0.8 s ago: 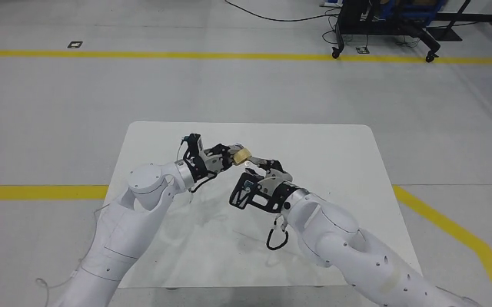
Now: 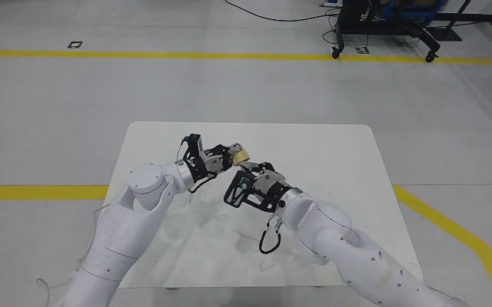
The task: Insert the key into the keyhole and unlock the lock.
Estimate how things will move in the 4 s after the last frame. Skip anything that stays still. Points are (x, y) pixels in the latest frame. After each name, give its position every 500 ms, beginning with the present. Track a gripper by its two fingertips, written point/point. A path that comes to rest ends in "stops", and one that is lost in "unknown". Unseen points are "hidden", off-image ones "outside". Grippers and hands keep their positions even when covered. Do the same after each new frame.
brass padlock: (239, 153) (237, 152) (244, 163) (251, 177) (256, 203) (254, 210) stops
small silver key: (245, 163) (248, 163) (250, 176) (254, 190) (260, 213) (254, 221) stops
robot's left gripper: (244, 148)/(244, 148) (242, 144)/(242, 144) (243, 145)/(243, 144) (260, 169)/(260, 169) (257, 197)/(257, 196) (258, 205)/(258, 205) (261, 203)/(267, 202) (247, 191)/(278, 174) (246, 184)/(268, 164)
robot's right gripper: (242, 165)/(242, 164) (247, 165)/(247, 165) (250, 164)/(251, 163) (282, 173)/(298, 131) stops

